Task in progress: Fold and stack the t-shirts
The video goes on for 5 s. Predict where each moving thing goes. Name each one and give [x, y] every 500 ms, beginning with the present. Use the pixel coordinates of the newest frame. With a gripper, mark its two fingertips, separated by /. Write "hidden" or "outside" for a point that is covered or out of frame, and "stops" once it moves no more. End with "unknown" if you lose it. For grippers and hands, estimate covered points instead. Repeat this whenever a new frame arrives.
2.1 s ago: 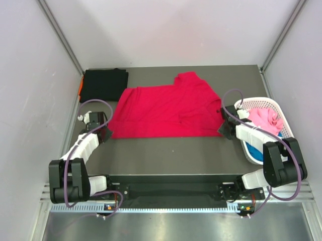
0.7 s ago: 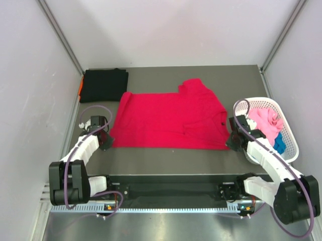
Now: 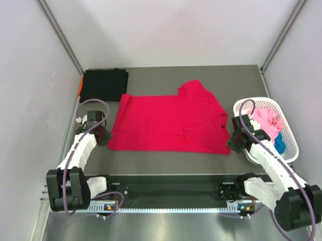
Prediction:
robot's left gripper: [108, 142]/[109, 140] [117, 136]/[120, 134] [115, 134]/[119, 131] [110, 134]/[114, 131] [112, 134]/[114, 132] [113, 133]/[113, 133] [112, 131]/[112, 131] stops
robot's right gripper: [230, 146]/[233, 148] [221, 140]/[224, 142] [211, 125]/[215, 126] [207, 119]/[211, 119] [207, 122]/[212, 121] [210, 120]/[210, 120] [209, 120]/[212, 119] [208, 120]/[213, 120] [209, 121]/[211, 121] [210, 121]/[210, 121] [212, 116]/[212, 116]

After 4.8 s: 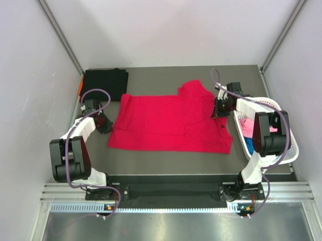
robot's left gripper: [113, 130]/[113, 130] [112, 129]/[112, 129] [112, 129]/[112, 129] [110, 132]/[113, 129] [116, 129]/[119, 127] [118, 129]/[120, 126] [118, 129]/[121, 126] [118, 129]/[121, 126] [120, 126]/[123, 123] [115, 112]/[120, 109] [119, 110]/[124, 108]
robot's right gripper: [212, 117]/[212, 117] [213, 116]/[213, 116] [214, 114]/[214, 114] [207, 112]/[212, 112] [187, 120]/[192, 120] [187, 122]/[190, 122] [187, 123]/[187, 123] [186, 123]/[186, 123] [185, 121]/[185, 121] [180, 121]/[185, 120] [183, 95]/[189, 94]

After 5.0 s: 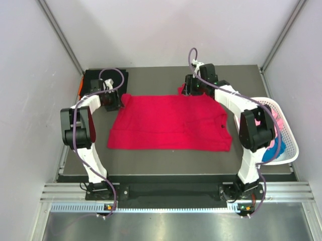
robot's left gripper: [119, 109]/[124, 107] [122, 106]/[128, 104] [122, 103]/[127, 101] [123, 101]/[127, 100] [124, 99]/[124, 99] [119, 98]/[119, 98] [118, 101]/[118, 101] [115, 102]/[115, 102] [116, 102]/[116, 102] [115, 103]/[115, 103] [118, 107]/[118, 107]
robot's right gripper: [183, 93]/[189, 92] [191, 81]/[197, 82] [194, 83]/[200, 84] [192, 79]/[199, 81] [195, 82]/[195, 82] [201, 79]/[201, 79] [208, 89]/[208, 89] [210, 92]/[210, 92] [214, 95]/[214, 95] [217, 103]/[217, 103] [217, 103]/[217, 103]

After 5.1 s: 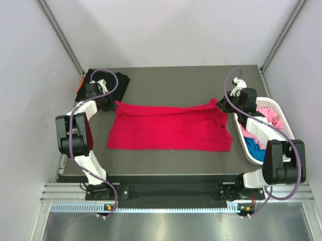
robot's left gripper: [118, 107]/[118, 107] [115, 106]/[115, 106] [116, 115]/[116, 115] [106, 118]/[110, 116] [112, 116]/[116, 113] [117, 115]/[120, 113] [118, 118]/[118, 118] [106, 123]/[111, 119] [106, 112]/[108, 106] [112, 119]/[112, 114] [116, 122]/[117, 118]
robot's right gripper: [217, 104]/[217, 104] [220, 110]/[220, 110] [219, 127]/[219, 127] [216, 137]/[219, 138] [211, 125]/[215, 126] [174, 105]/[178, 104] [163, 105]/[167, 104] [167, 111]/[171, 110] [169, 109]/[172, 108] [170, 110]/[173, 109] [171, 109]/[175, 108]

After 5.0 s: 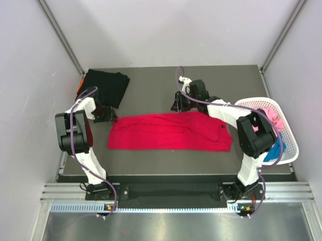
robot's left gripper: [117, 121]/[117, 119] [117, 111]/[117, 111] [122, 107]/[122, 107] [121, 105]/[121, 105] [107, 109]/[110, 105] [110, 137]/[113, 132] [111, 137]/[111, 137] [107, 147]/[109, 144] [102, 115]/[105, 110] [110, 113]/[114, 109] [113, 114]/[117, 112]
robot's right gripper: [171, 109]/[175, 108] [182, 109]/[186, 109] [204, 113]/[209, 113] [203, 123]/[209, 122] [199, 123]/[205, 123] [198, 120]/[203, 119] [198, 119]/[203, 118] [199, 118]/[204, 117] [200, 121]/[205, 120] [195, 124]/[200, 121] [191, 123]/[195, 120]

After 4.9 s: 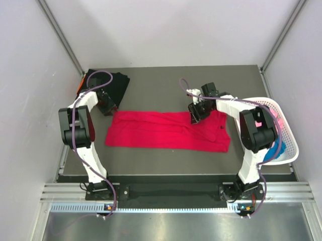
robot's left gripper: [113, 114]/[117, 111] [116, 111]/[116, 111] [115, 108]/[115, 108] [114, 109]/[114, 109] [104, 121]/[107, 119] [111, 123]/[115, 120] [115, 131]/[119, 127] [116, 131]/[120, 127] [115, 134]/[118, 130] [114, 120]/[114, 120] [111, 104]/[111, 104]
robot's right gripper: [191, 123]/[196, 120] [192, 118]/[192, 118] [192, 120]/[192, 120] [188, 122]/[188, 122] [192, 137]/[192, 137] [192, 135]/[192, 135] [192, 136]/[192, 136] [192, 136]/[192, 136] [192, 136]/[192, 136] [196, 132]/[196, 132] [199, 108]/[199, 108]

